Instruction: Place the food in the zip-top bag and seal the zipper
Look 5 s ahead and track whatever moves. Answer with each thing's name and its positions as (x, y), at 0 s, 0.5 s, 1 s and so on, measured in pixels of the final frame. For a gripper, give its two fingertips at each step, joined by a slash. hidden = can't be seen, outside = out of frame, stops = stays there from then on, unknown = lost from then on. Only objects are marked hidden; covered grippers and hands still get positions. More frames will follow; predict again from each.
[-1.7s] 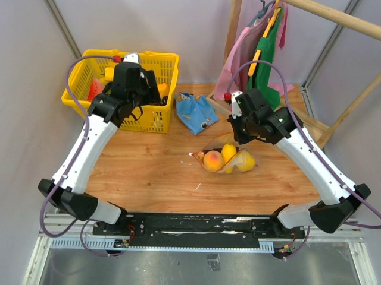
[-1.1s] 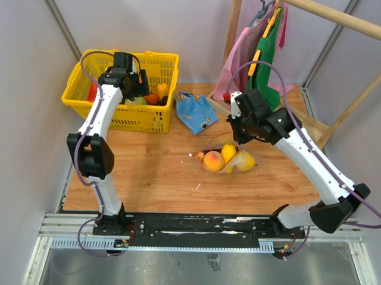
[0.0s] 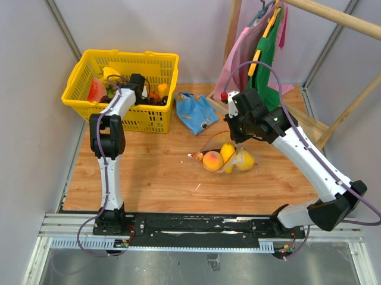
orange-yellow mango: hidden hidden hidden (140, 95) (156, 94) (183, 120) (205, 142) (215, 150) (219, 152) stops
robot's left gripper: (139, 124)/(153, 122) (139, 122)/(152, 120) (133, 107)/(148, 105) (129, 96)/(144, 93) (138, 95)/(153, 95) (171, 120)/(183, 129) (195, 141)/(203, 154) (203, 145)/(212, 156) (208, 147)/(218, 158) (213, 151)/(222, 162) (211, 148)/(222, 161)
robot's right gripper: (232, 138)/(232, 137) (231, 137)/(232, 137) (231, 138)/(232, 137) (231, 138)/(231, 138) (229, 137)/(230, 137) (228, 138)/(229, 137) (227, 139)/(227, 138) (225, 140)/(226, 140) (223, 141)/(223, 140) stops

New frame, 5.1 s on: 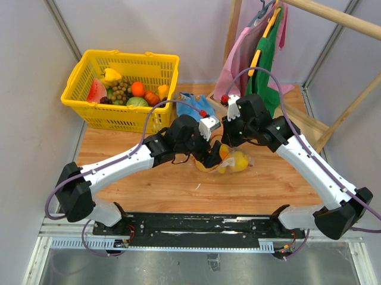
orange-yellow mango: (218, 154) (217, 156) (215, 158) (216, 158) (216, 157) (217, 157) (226, 156) (233, 155) stops
clear zip-top bag with orange zipper: (223, 156) (222, 156) (222, 156) (217, 157) (206, 158) (204, 157) (213, 156) (221, 157) stops
peach: (206, 163) (206, 163) (206, 163) (204, 164) (200, 166) (199, 163) (207, 164) (216, 166) (216, 166) (216, 166) (213, 165)
yellow lemon: hidden hidden (221, 151) (216, 152) (205, 153) (203, 151) (212, 150) (220, 151) stops
round yellow fruit: (238, 162) (238, 162) (238, 162) (230, 159) (215, 155) (212, 153) (223, 149) (231, 146) stops
robot's left gripper: (211, 148)/(222, 161) (194, 146)/(209, 158) (180, 146)/(194, 157) (188, 153)/(188, 153) (195, 151)/(195, 151) (191, 156)/(191, 156) (190, 156)/(191, 157) (180, 153)/(193, 164) (185, 163)/(194, 178) (194, 167)/(199, 181) (200, 172)/(200, 173)
robot's right gripper: (222, 141)/(222, 141) (222, 141)/(222, 141) (222, 141)/(222, 141) (224, 141)/(224, 141) (232, 139)/(233, 139) (234, 147)/(240, 142) (237, 142)/(238, 141) stops

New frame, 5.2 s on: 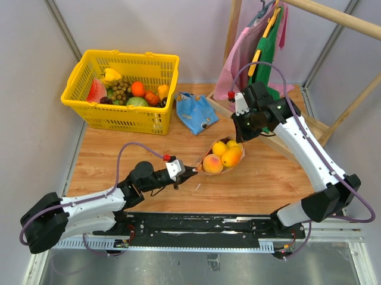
orange-yellow mango: (232, 156) (226, 159) (222, 159) (222, 161) (221, 160) (219, 159) (216, 159) (217, 163) (219, 162) (219, 164) (220, 166)
clear zip-top bag with orange zipper: (221, 155) (217, 153) (209, 156) (208, 158) (207, 159) (206, 160) (205, 164) (205, 169) (208, 166) stops
peach: (213, 164) (205, 160) (203, 162) stops
yellow lemon: (220, 149) (214, 149) (208, 152) (209, 153) (207, 154) (206, 154) (207, 170) (205, 176) (207, 173) (207, 176) (205, 177)
round yellow fruit: (234, 147) (226, 156) (217, 167) (217, 168) (217, 168) (217, 169) (218, 169) (218, 176) (220, 172) (220, 177) (218, 178)
robot's left gripper: (198, 171)/(198, 172) (194, 158)/(195, 159) (195, 156)/(195, 157) (193, 158)/(194, 158) (194, 157)/(194, 157) (194, 157)/(194, 157) (191, 159)/(191, 160) (189, 158)/(190, 158) (180, 152)/(189, 164) (187, 148)/(192, 156) (193, 154)/(193, 154)
robot's right gripper: (237, 141)/(238, 141) (240, 144)/(241, 144) (233, 142)/(243, 136) (222, 149)/(230, 127) (205, 160)/(203, 134) (200, 163)/(196, 141) (201, 160)/(199, 151) (201, 155)/(201, 155) (203, 154)/(203, 154) (203, 155)/(203, 155) (202, 157)/(202, 151)

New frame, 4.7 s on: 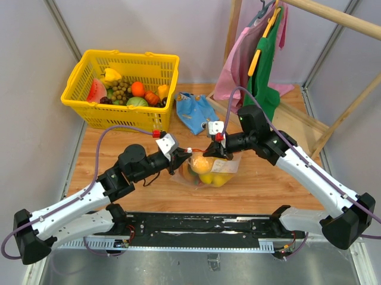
orange-yellow mango: (219, 164) (220, 168) (221, 171) (220, 169) (220, 168) (221, 167) (220, 167) (216, 165) (210, 163) (205, 159) (201, 156)
clear zip-top bag with orange zipper: (207, 169) (210, 169) (213, 170) (212, 170) (211, 170) (212, 169) (212, 169) (207, 168) (201, 167) (196, 164) (193, 162)
peach: (201, 163) (201, 165) (201, 167) (200, 167) (199, 167) (201, 167) (201, 167) (197, 164) (191, 161) (186, 158) (181, 156)
yellow lemon: (207, 176) (205, 178) (203, 179) (203, 179) (203, 179) (204, 180) (204, 179) (199, 178) (193, 175) (191, 173) (189, 171)
round yellow fruit: (220, 177) (218, 179) (216, 182) (215, 181) (216, 181) (217, 181) (218, 180) (213, 180) (208, 179) (206, 177) (205, 175)
robot's left gripper: (191, 152)/(192, 153) (192, 155)/(192, 155) (192, 156)/(192, 156) (191, 156)/(191, 156) (190, 155)/(190, 155) (192, 152)/(196, 159) (196, 156)/(196, 156) (192, 154)/(192, 154) (184, 148)/(184, 148) (173, 145)/(173, 145) (165, 145)/(165, 145)
robot's right gripper: (203, 155)/(203, 155) (200, 158)/(199, 149) (189, 159)/(187, 150) (188, 155)/(188, 153) (194, 154)/(193, 152) (193, 156)/(192, 154) (194, 156)/(194, 155) (201, 155)/(201, 153) (207, 153)/(207, 152) (216, 153)/(216, 152) (226, 152)/(226, 151)

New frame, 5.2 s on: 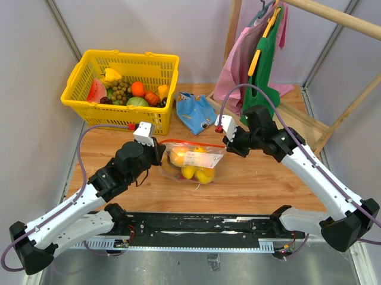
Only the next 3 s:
orange-yellow mango: (200, 154) (209, 152) (209, 152) (200, 149) stops
yellow lemon: (189, 170) (197, 165) (201, 166) (195, 164) stops
round yellow fruit: (205, 174) (213, 167) (218, 166) (212, 163) stops
robot's left gripper: (164, 145)/(164, 145) (166, 147)/(166, 147) (168, 157)/(168, 157) (162, 156)/(165, 156) (146, 152)/(162, 149) (119, 146)/(140, 143) (116, 154)/(135, 153)
robot's right gripper: (228, 149)/(229, 148) (224, 133)/(225, 132) (214, 132)/(215, 131) (219, 129)/(233, 123) (240, 143)/(263, 137) (268, 151)/(294, 151) (282, 156)/(309, 159)

